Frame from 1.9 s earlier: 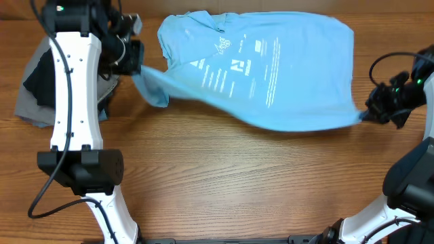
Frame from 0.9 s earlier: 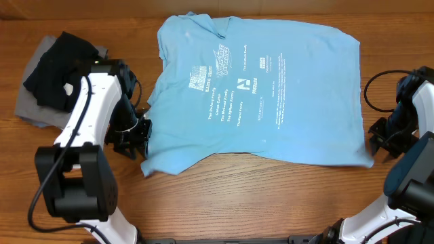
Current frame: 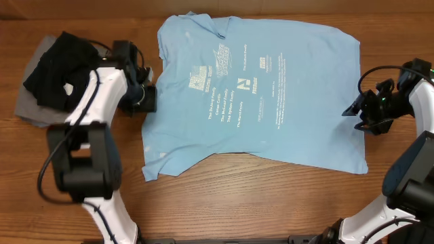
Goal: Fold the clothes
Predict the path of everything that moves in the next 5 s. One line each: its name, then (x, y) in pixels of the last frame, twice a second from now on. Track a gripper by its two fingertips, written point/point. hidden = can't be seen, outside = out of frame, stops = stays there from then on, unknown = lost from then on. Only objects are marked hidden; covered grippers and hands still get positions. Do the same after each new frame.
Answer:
light blue t-shirt: (254, 91) (249, 96) (244, 102) (256, 110) (256, 110) (250, 111) (245, 113) (245, 112) (243, 111) (242, 111) (245, 113)
robot's left gripper: (141, 109)/(155, 109) (141, 135)/(141, 135) (128, 124)/(140, 122) (130, 87)/(147, 85) (156, 94)/(156, 94) (139, 101)/(142, 100) (129, 73)/(135, 72) (181, 89)/(181, 89) (184, 91)/(184, 91) (159, 73)/(168, 73) (139, 37)/(154, 37)
robot's right gripper: (342, 115)/(354, 126) (344, 123)/(349, 128) (349, 152)/(349, 152) (360, 141)/(365, 150) (345, 118)/(351, 126) (336, 140)/(341, 146) (336, 138)/(342, 144) (334, 127)/(340, 133) (332, 128)/(338, 134) (337, 130)/(344, 136) (335, 168)/(336, 171)

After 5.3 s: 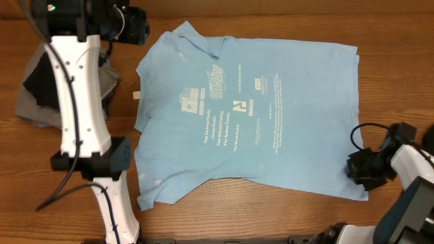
robot's left gripper: (130, 33)/(149, 34) (141, 93)/(154, 92) (150, 131)/(156, 130) (149, 157)/(151, 157) (129, 150)/(133, 148) (118, 126)/(123, 124) (113, 154)/(124, 149) (132, 185)/(148, 173) (137, 200)/(153, 185) (146, 192)/(146, 192) (137, 164)/(137, 164)
robot's right gripper: (347, 172)/(349, 176) (355, 134)/(362, 145) (349, 134)/(356, 146) (349, 133)/(356, 145) (348, 133)/(356, 146) (349, 134)/(358, 147) (349, 131)/(359, 146) (348, 132)/(358, 148) (348, 131)/(358, 148) (353, 137)/(365, 155) (345, 161)/(356, 179)

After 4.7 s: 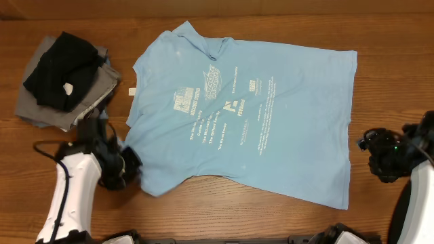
robot's left gripper: (140, 172)/(140, 172) (137, 165)/(137, 165) (136, 165)/(136, 164) (135, 164)/(136, 164) (135, 164)/(136, 164) (134, 163)/(136, 163) (134, 164)/(136, 163) (134, 164)/(136, 163) (133, 165)/(137, 162) (136, 183)/(151, 172) (144, 185)/(144, 185)
robot's right gripper: (355, 143)/(368, 163) (334, 174)/(343, 192) (320, 194)/(324, 207) (320, 194)/(323, 206) (320, 193)/(325, 209) (321, 198)/(324, 215) (322, 201)/(323, 209) (327, 200)/(327, 200) stops

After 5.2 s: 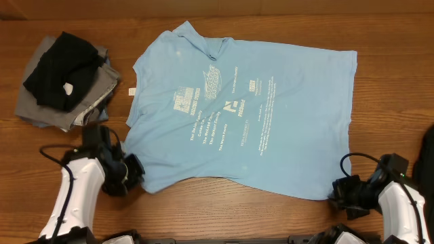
light blue t-shirt: (242, 115) (242, 106) (243, 98) (243, 96) stops
robot's left gripper: (142, 181)/(142, 181) (129, 152)/(129, 152) (129, 128)/(129, 128) (143, 120)/(143, 120) (140, 104)/(140, 104) (142, 97)/(142, 97) (134, 98)/(150, 97) (128, 128)/(146, 124) (132, 135)/(145, 131) (135, 134)/(135, 134) (135, 135)/(135, 135)
robot's right gripper: (329, 197)/(329, 197) (341, 178)/(341, 178) (351, 155)/(351, 155) (343, 138)/(343, 139) (347, 128)/(347, 128) (348, 124)/(348, 124) (341, 121)/(346, 132) (333, 132)/(340, 146) (316, 134)/(324, 145) (322, 136)/(328, 144) (320, 147)/(327, 157)

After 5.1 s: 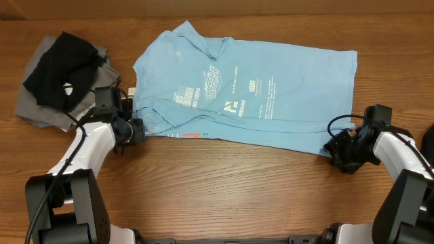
light blue t-shirt: (244, 93) (246, 97) (248, 102) stops
robot's left gripper: (135, 135)/(135, 135) (133, 137)/(133, 137) (112, 127)/(117, 127) (112, 131)/(134, 129) (128, 117)/(149, 115) (135, 116)/(155, 113) (142, 102)/(164, 105) (154, 113)/(168, 115) (163, 115)/(164, 115) (163, 97)/(163, 97) (167, 90)/(180, 92)
robot's right gripper: (321, 150)/(330, 162) (334, 158)/(334, 158) (344, 166)/(344, 166) (345, 166)/(345, 167) (342, 163)/(346, 169) (349, 135)/(357, 145) (349, 126)/(360, 139) stops

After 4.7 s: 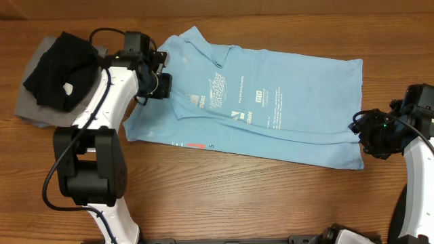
robot's left gripper: (166, 91)/(166, 91) (164, 94)/(176, 96) (172, 108)/(186, 110) (176, 115)/(186, 116) (184, 114)/(184, 114) (180, 120)/(189, 120) (180, 119)/(185, 120) (185, 107)/(185, 107) (192, 86)/(192, 86) (198, 88)/(212, 91) (167, 98)/(167, 98)

